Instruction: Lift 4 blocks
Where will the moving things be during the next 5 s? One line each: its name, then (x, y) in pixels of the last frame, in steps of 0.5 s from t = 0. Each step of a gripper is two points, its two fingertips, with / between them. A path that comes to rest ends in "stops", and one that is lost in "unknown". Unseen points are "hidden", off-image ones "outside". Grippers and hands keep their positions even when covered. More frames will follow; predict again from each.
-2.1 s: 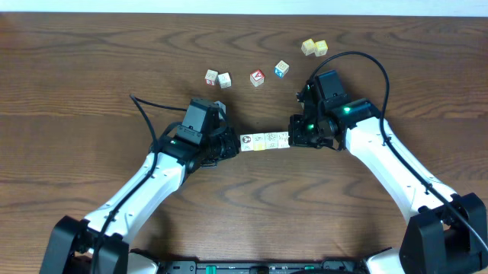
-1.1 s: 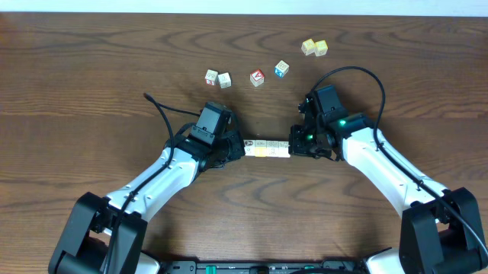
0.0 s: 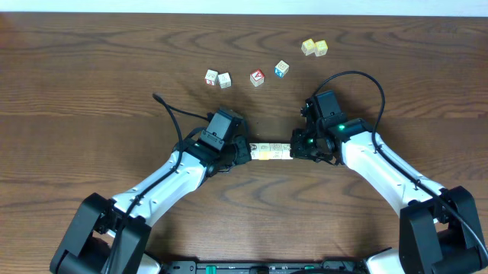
white block with soccer ball picture: (254, 151) (253, 157) (254, 158) (254, 158) (254, 156) (253, 157) (253, 159) stops
white block with yellow side: (265, 151) (264, 157) (264, 158) (265, 158) (265, 157) (264, 158) (263, 159) stops
white picture block: (276, 151) (275, 155) (275, 157) (275, 157) (275, 157) (275, 158) (275, 159) stops
white picture block: (287, 151) (286, 154) (286, 156) (286, 157) (286, 157) (286, 158) (285, 159) stops
robot's left gripper: (249, 152)/(250, 151) (249, 158)/(251, 158) (250, 159)/(251, 159) (250, 160)/(251, 160) (251, 157)/(252, 157) (250, 157)/(252, 157) (248, 160)/(250, 159) (243, 164)/(247, 163) (231, 163)/(236, 162) (179, 161)/(199, 152) (169, 168)/(192, 156)
robot's right gripper: (293, 149)/(293, 149) (292, 152)/(292, 152) (292, 154)/(292, 154) (292, 156)/(292, 156) (293, 158)/(293, 158) (293, 158)/(293, 158) (293, 157)/(293, 157) (293, 161)/(296, 161) (303, 162)/(309, 163) (324, 164)/(338, 166) (309, 186)/(351, 185)

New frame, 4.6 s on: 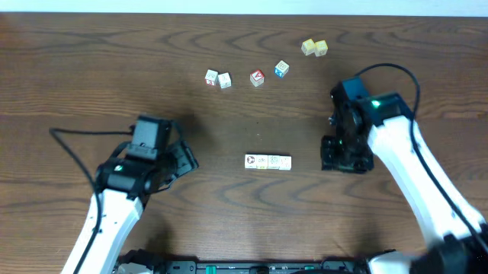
robot's right gripper: (322, 169)/(343, 171) (308, 187)/(350, 186) (308, 187)/(350, 187) (310, 185)/(353, 185) (343, 144)/(385, 140) (346, 158)/(389, 148) (344, 156)/(387, 146) (348, 158)/(390, 152) (353, 157)/(396, 153) (362, 155)/(405, 156) (358, 155)/(401, 155)

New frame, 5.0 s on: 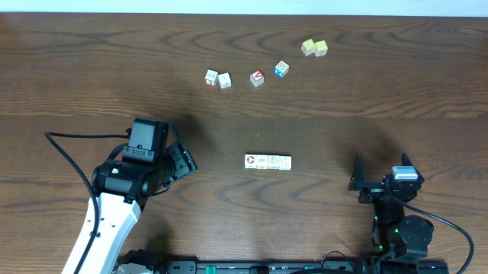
robot's left gripper: (169, 168)/(193, 156) (169, 168)/(193, 156) (169, 169)/(193, 157) (161, 160)/(188, 162) (152, 160)/(181, 170) (143, 155)/(172, 158) (140, 154)/(169, 157) (137, 155)/(166, 156) (134, 155)/(163, 156) stops

